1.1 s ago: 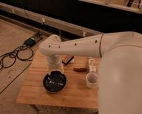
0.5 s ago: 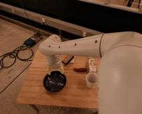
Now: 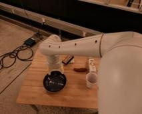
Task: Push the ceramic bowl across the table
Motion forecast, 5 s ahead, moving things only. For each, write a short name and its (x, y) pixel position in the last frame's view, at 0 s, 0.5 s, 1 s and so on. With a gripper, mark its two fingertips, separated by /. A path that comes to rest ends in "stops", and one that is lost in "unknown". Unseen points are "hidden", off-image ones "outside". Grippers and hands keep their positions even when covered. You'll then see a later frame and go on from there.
black ceramic bowl: (55, 82) (55, 82) (55, 82) (55, 82) (55, 82) (55, 82) (55, 82) (54, 81) (52, 77) (50, 73) (48, 71)
robot's right gripper: (50, 75)/(64, 74) (50, 75)/(64, 74) (50, 75)/(64, 74) (50, 75)/(64, 74) (50, 78)/(64, 76) (50, 79)/(63, 77) (51, 79)/(62, 76) (49, 77)/(60, 75) (47, 75)/(58, 73) (46, 71)/(56, 69) (43, 69)/(53, 66)

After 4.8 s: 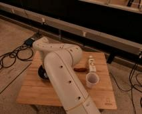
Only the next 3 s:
black ceramic bowl: (49, 71) (46, 70) (44, 69) (43, 68) (42, 68) (40, 67) (38, 67)
robot's right gripper: (44, 70)/(55, 67) (41, 68)/(51, 65) (36, 70)/(46, 66) (34, 70)/(45, 66) (33, 69)/(44, 65) (31, 70)/(42, 66) (28, 70)/(39, 65)

